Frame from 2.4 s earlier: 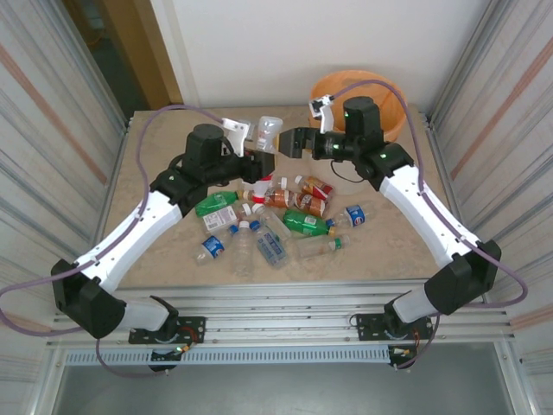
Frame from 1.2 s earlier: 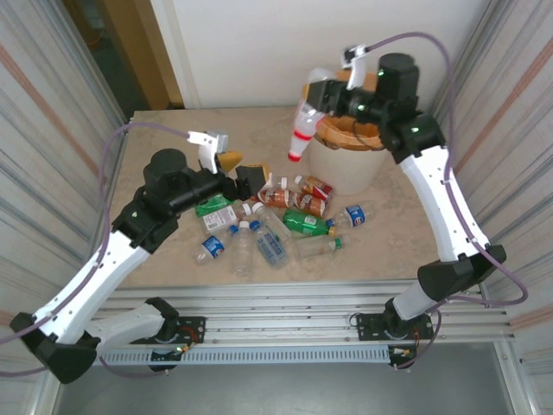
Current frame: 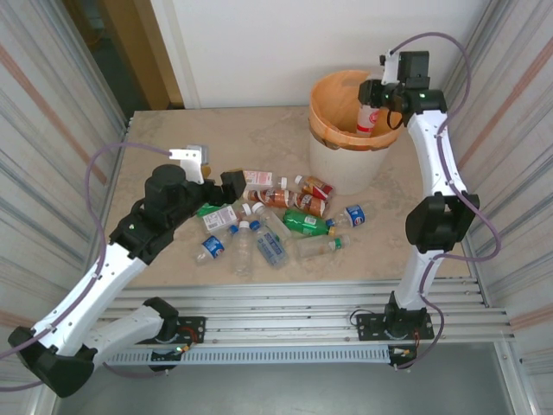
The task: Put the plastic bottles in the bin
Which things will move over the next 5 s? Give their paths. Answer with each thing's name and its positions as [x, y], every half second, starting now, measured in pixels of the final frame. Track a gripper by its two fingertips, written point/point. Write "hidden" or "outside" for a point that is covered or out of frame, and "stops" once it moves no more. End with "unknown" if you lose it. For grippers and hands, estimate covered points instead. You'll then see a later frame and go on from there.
clear bottle with red cap: [370, 107] [368, 124] [367, 137] stops
green bottle with yellow cap: [217, 203] [217, 203] [217, 203] [216, 203] [216, 203] [213, 201] [211, 200] [208, 199] [204, 197] [200, 195] [197, 173]
robot's left gripper: [211, 169]/[241, 172] [212, 169]/[242, 171] [202, 174]/[233, 173] [184, 188]/[214, 187] [196, 185]/[221, 193] [201, 191]/[224, 201] [202, 194]/[223, 205] [195, 194]/[217, 204] [193, 197]/[212, 203] [194, 198]/[209, 202] [192, 176]/[209, 179]
robot's right gripper: [364, 91]/[375, 92] [356, 109]/[380, 110] [357, 92]/[388, 92] [377, 111]/[413, 115] [387, 145]/[423, 153] [384, 149]/[419, 156] [381, 149]/[417, 157] [379, 149]/[414, 156] [376, 149]/[411, 155] [374, 147]/[409, 153] [359, 142]/[392, 147]

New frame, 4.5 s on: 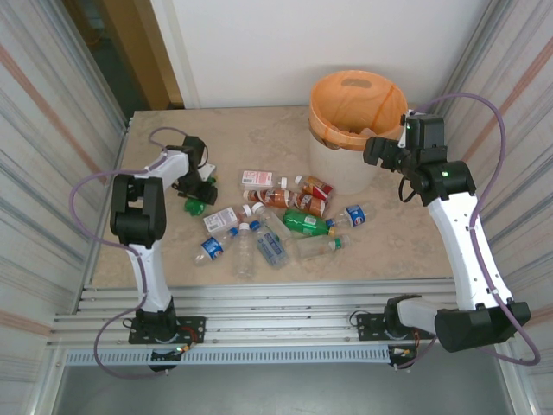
green bottle with yellow cap: [200, 195] [197, 173] [234, 169] [263, 171] [264, 171] [274, 157] [333, 94] [358, 86] [348, 101] [339, 112] [336, 119]
robot's left gripper: [194, 198]/[209, 202] [192, 176]/[209, 179] [229, 171]/[245, 176] [260, 174]/[276, 182] [262, 173]/[277, 181] [251, 165]/[278, 179] [228, 165]/[258, 177] [214, 171]/[246, 180] [203, 181]/[236, 187] [199, 193]/[232, 198] [198, 202]/[230, 209]
robot's right gripper: [374, 147]/[409, 153] [360, 143]/[393, 148] [305, 140]/[330, 140] [262, 146]/[278, 143] [258, 149]/[267, 147] [267, 137]/[275, 136] [338, 62]/[347, 62] [373, 51]/[382, 54] [355, 74]/[363, 77] [336, 92]/[344, 94] [335, 95]/[351, 98]

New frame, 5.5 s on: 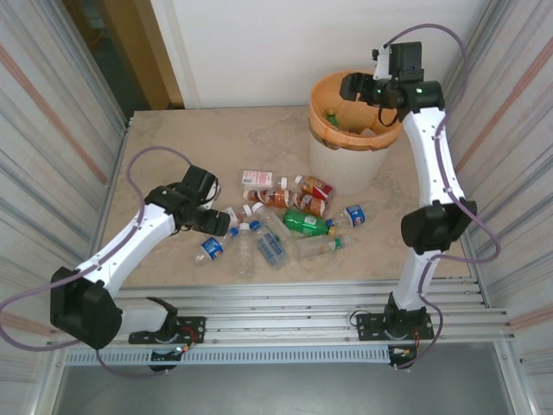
small clear bottle with blue label: [214, 246] [214, 246] [214, 246] [215, 245] [217, 240] [218, 235] [220, 231] [229, 221] [250, 203] [271, 185] [279, 180]
clear bottle with white label: [226, 220] [226, 220] [226, 220] [225, 218] [222, 211] [219, 206] [219, 206] [219, 206] hidden hidden hidden
robot's left gripper: [195, 218]/[222, 225] [198, 233]/[225, 238] [195, 247]/[224, 248] [197, 246]/[225, 248] [199, 240]/[227, 242] [203, 241]/[229, 243] [211, 238]/[226, 239] [226, 209]/[240, 211] [270, 191]/[279, 197] [281, 187]/[289, 194] [274, 180]/[292, 194]
robot's right gripper: [346, 88]/[371, 92] [360, 122]/[393, 126] [372, 126]/[408, 131] [373, 127]/[409, 132] [372, 127]/[408, 132] [370, 127]/[406, 131] [367, 128]/[402, 132] [334, 142]/[363, 141] [284, 159]/[298, 153] [270, 165]/[280, 161] [271, 160]/[276, 158]

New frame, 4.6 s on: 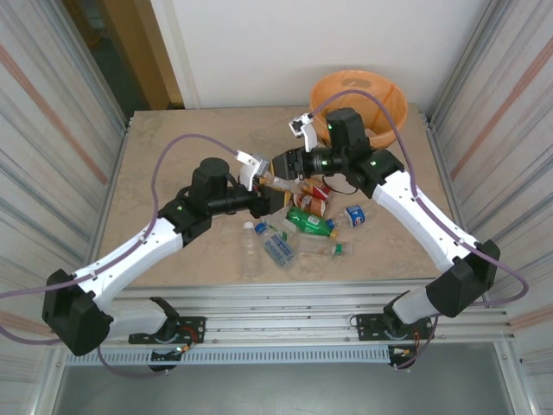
small clear bottle with blue label: [275, 182] [280, 179] [323, 119] [344, 111] [347, 123] hidden hidden hidden [349, 138] stops
clear unlabelled bottle with white cap: [251, 250] [251, 250] [251, 250] [251, 250] [251, 250] [248, 248] [243, 246] [239, 244] [243, 235] [257, 214] [271, 193]
robot's left gripper: [281, 187]/[289, 194] [271, 178]/[291, 193] [240, 175]/[264, 190] [226, 188]/[254, 197] [217, 210]/[247, 212] [227, 239]/[257, 242] [231, 253]/[259, 255] [233, 256]/[259, 257] [236, 258]/[253, 259] [233, 243]/[250, 243] [264, 202]/[279, 210]
robot's right gripper: [269, 165]/[277, 162] [273, 155]/[279, 153] [328, 85]/[336, 84] [363, 57]/[371, 58] [351, 94]/[361, 96] [345, 97]/[365, 99] [357, 109]/[389, 111] [354, 136]/[389, 137] [342, 142]/[376, 141] [336, 149]/[368, 148] [300, 161]/[321, 157]

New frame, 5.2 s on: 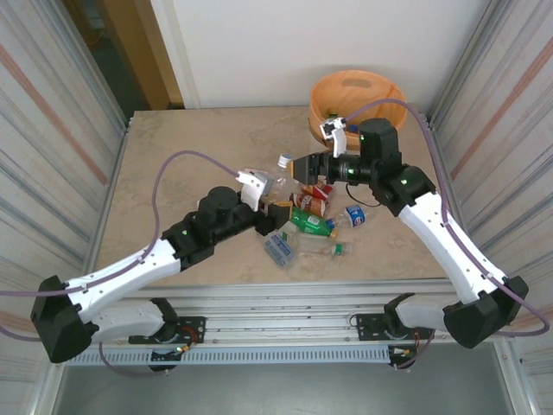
clear unlabelled bottle with white cap: [276, 184] [305, 151] [334, 118] [362, 86] [351, 106] [341, 115] [334, 124] stops
clear bottle with blue cap and pale blue label: [276, 246] [276, 246] [276, 246] [276, 246] [276, 246] [276, 246] [276, 246] [276, 247] [275, 247] [269, 248] [254, 250]
robot's left gripper: [277, 194]/[291, 205] [285, 193]/[298, 204] [273, 181]/[297, 201] [252, 185]/[279, 201] [239, 190]/[268, 199] [236, 201]/[267, 204] [241, 216]/[271, 216] [253, 238]/[283, 236] [258, 242]/[287, 241] [256, 251]/[282, 250] [246, 255]/[267, 255]
robot's right gripper: [290, 166]/[305, 160] [284, 163]/[288, 161] [304, 132]/[311, 131] [377, 55]/[385, 57] [362, 79]/[369, 82] [342, 90]/[358, 95] [347, 87]/[372, 93] [363, 114]/[395, 121] [370, 132]/[402, 139] [366, 133]/[399, 139] [362, 134]/[396, 139]

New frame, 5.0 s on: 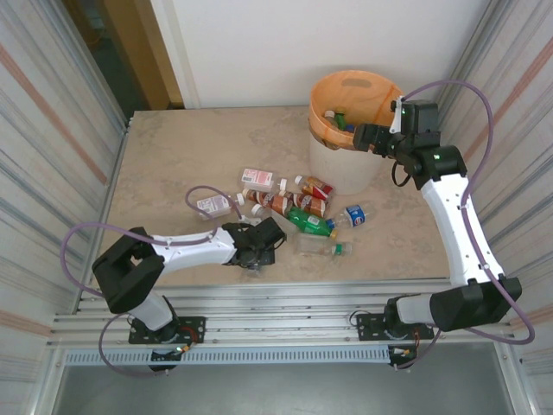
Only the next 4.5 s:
clear bottle with blue cap and pale blue label: [254, 250] [251, 242] [250, 218] [258, 193] [261, 187] [261, 186] [261, 186] [275, 171] [312, 132] [348, 94]
robot's left gripper: [245, 255]/[267, 255] [245, 255]/[260, 255] [245, 227]/[259, 229] [257, 197]/[270, 203] [260, 192]/[273, 198] [260, 192]/[273, 198] [260, 192]/[273, 198] [254, 189]/[279, 202] [238, 183]/[267, 196] [231, 188]/[261, 199]
robot's right gripper: [363, 134]/[396, 139] [360, 134]/[393, 139] [340, 140]/[369, 143] [291, 152]/[307, 151] [262, 168]/[274, 166] [256, 167]/[265, 165] [254, 168]/[265, 166] [257, 167]/[264, 165] [297, 100]/[307, 99] [364, 53]/[374, 55]

